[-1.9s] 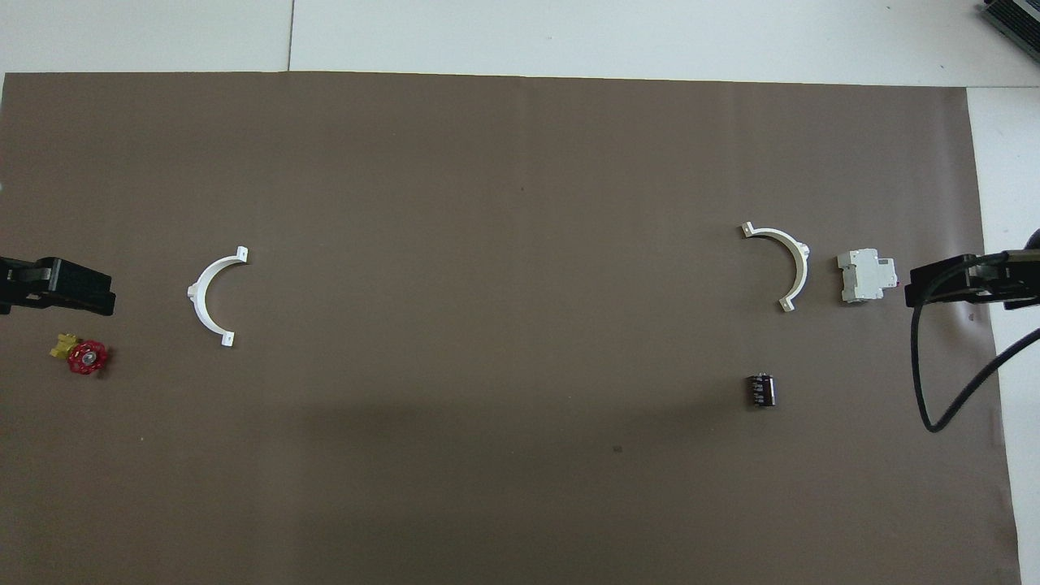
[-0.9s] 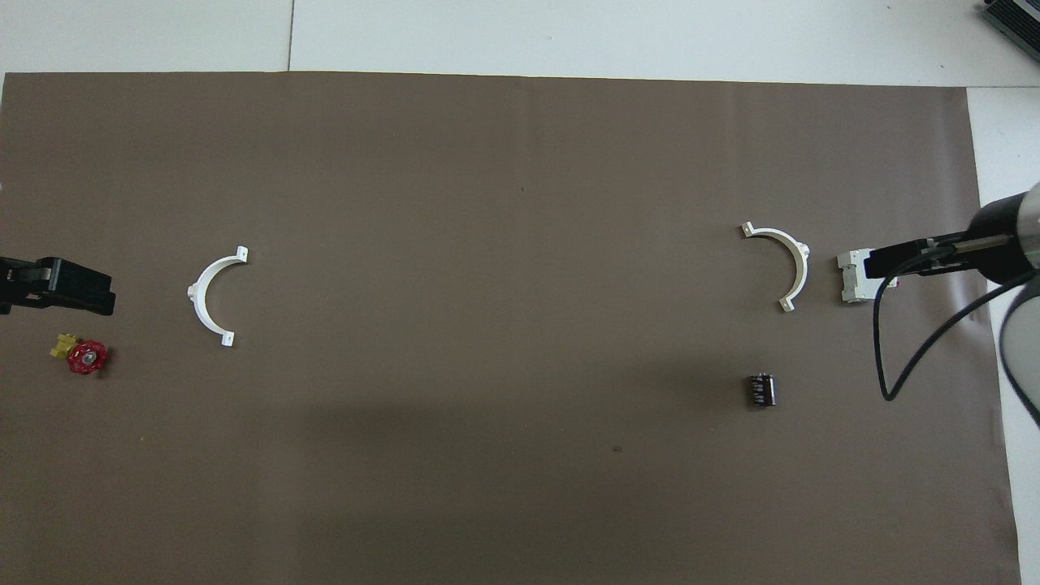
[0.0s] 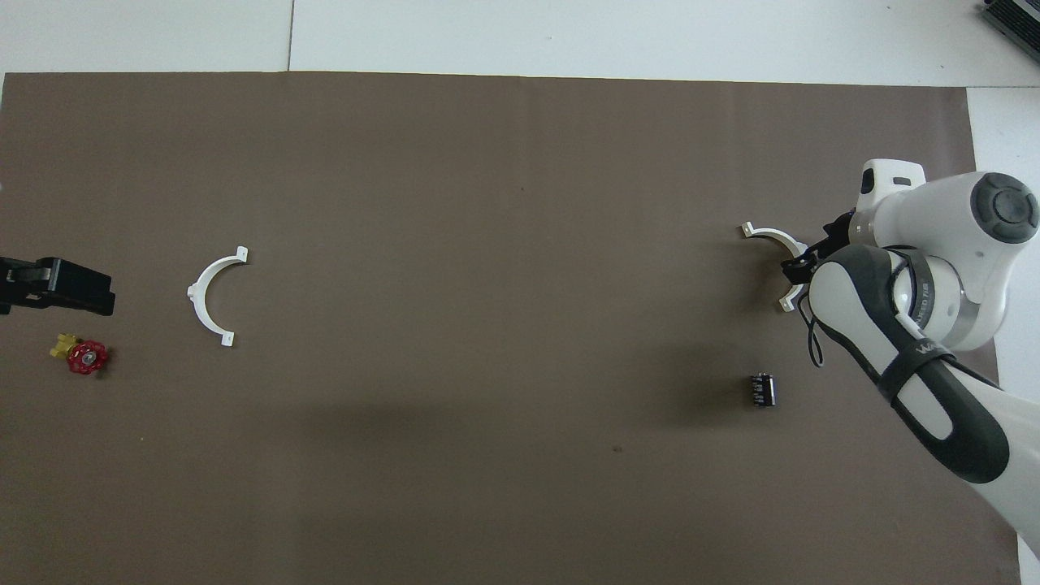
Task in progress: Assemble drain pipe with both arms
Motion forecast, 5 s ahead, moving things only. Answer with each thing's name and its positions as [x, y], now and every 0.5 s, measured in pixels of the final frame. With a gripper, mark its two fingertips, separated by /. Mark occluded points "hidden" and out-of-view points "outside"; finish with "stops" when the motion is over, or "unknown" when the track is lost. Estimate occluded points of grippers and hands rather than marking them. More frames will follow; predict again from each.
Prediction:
white half-ring pipe clamp: [778, 267] [777, 274] [776, 276] [719, 256] [619, 272] [535, 295] [503, 300] stops
robot's right gripper: [828, 230]/[789, 264] [815, 240]/[793, 262] [805, 245]/[797, 253] [758, 239]/[746, 243] [645, 267]/[632, 268] [554, 294]/[541, 294] [524, 301]/[512, 301] [529, 301]/[516, 301] [532, 303]/[520, 303] [545, 302]/[500, 303] [645, 256]/[579, 251]

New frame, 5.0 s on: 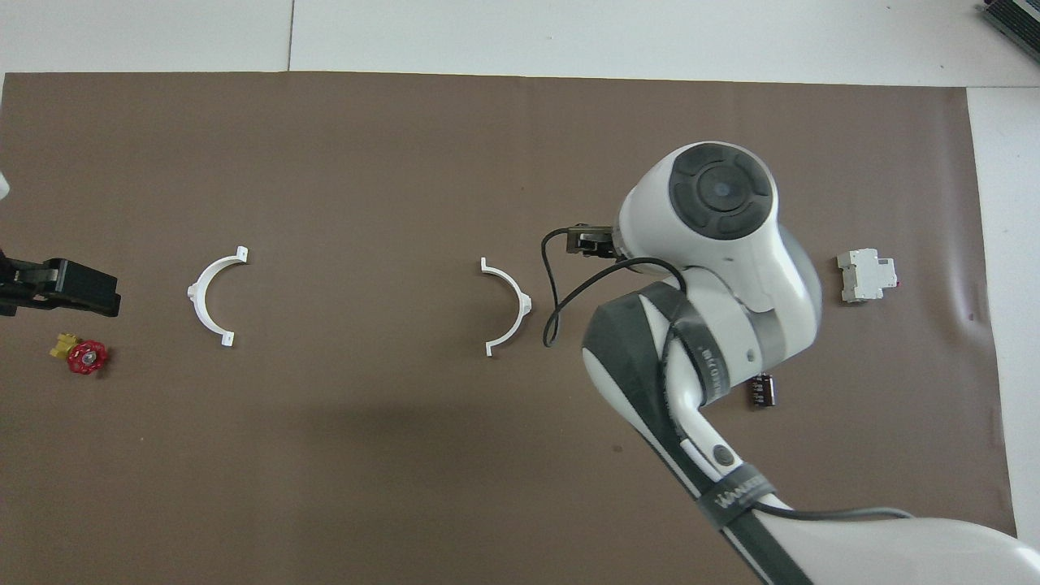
white half-ring pipe clamp: [216, 296] [216, 296] [216, 296] [216, 296] [216, 296] [216, 296] [216, 296] [216, 296] [232, 299] [260, 286] [370, 271]
robot's left gripper: [102, 303]/[3, 304] [118, 297]/[23, 299] [150, 272]/[71, 288] [185, 313]/[117, 329] [196, 300]/[133, 322] [218, 300]/[163, 325] [226, 301]/[172, 325] [229, 304]/[176, 327] [223, 311]/[205, 319] [229, 300]/[225, 302] [367, 294]/[363, 297]
robot's right gripper: [655, 254]/[588, 249] [816, 256]/[743, 250] [937, 257]/[858, 252] [1019, 277]/[926, 269] [1009, 287]/[917, 280] stops

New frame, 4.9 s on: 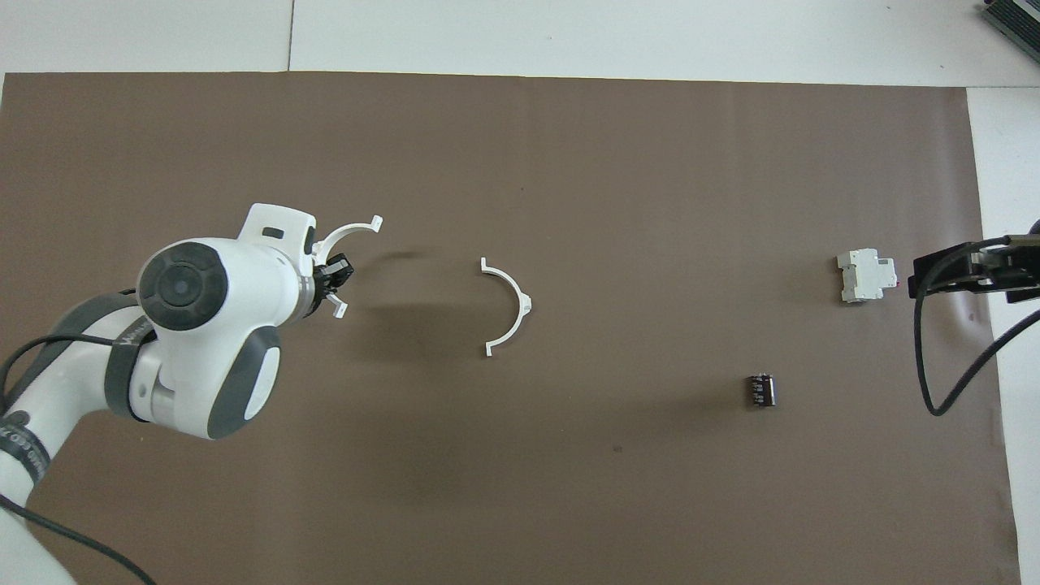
white half-ring pipe clamp: [344, 263] [450, 297] [441, 293] [439, 294] [450, 303] [452, 309] [453, 309] [439, 315] [426, 321] [437, 315] [451, 310]
robot's left gripper: [330, 284]/[326, 286] [447, 327]/[444, 331] [438, 317]/[436, 320] [437, 315]/[435, 319] [459, 330]/[457, 334] [457, 335]/[455, 339] [458, 334]/[456, 338] [455, 337]/[453, 341] [434, 349]/[432, 352] [448, 340]/[446, 344] [463, 337]/[461, 341]

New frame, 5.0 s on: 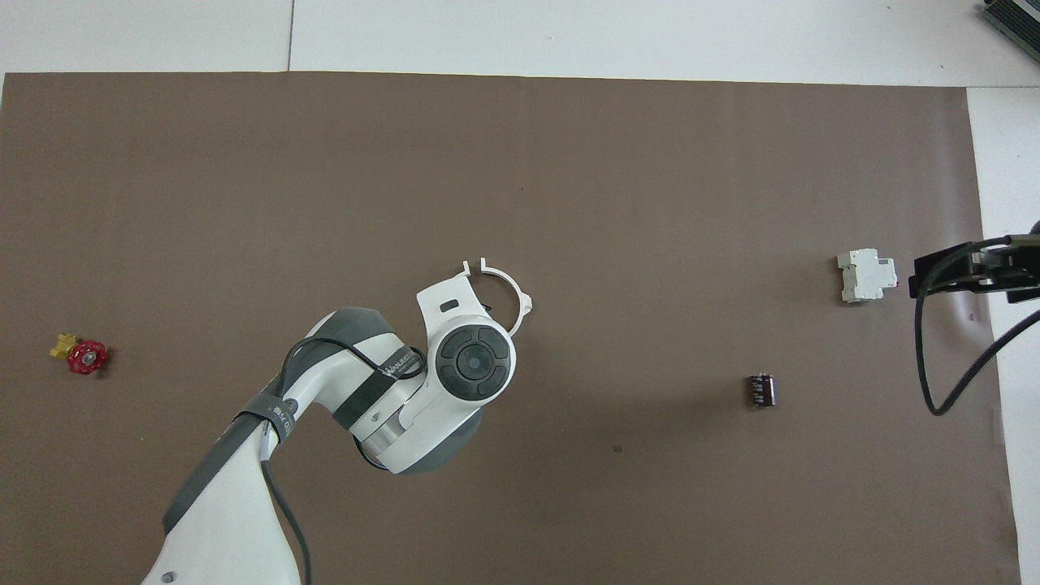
robot's left gripper: [462, 337]/[460, 341] [465, 338]/[463, 342] [466, 336]/[465, 340] [467, 335]/[465, 339] [474, 322]/[461, 347] [476, 319]/[445, 365] [402, 291]/[348, 333] [161, 305]/[73, 323] [89, 304]/[3, 318] [93, 266]/[7, 279] [140, 260]/[54, 271]

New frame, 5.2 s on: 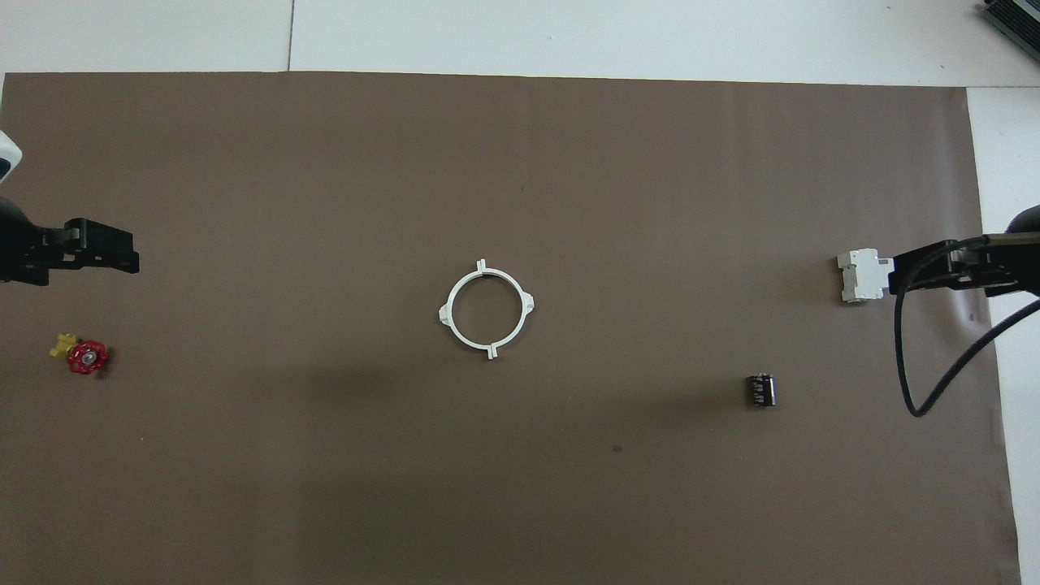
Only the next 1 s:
robot's left gripper: [122, 260]/[35, 273] [107, 249]/[17, 263] [97, 256]/[3, 266]

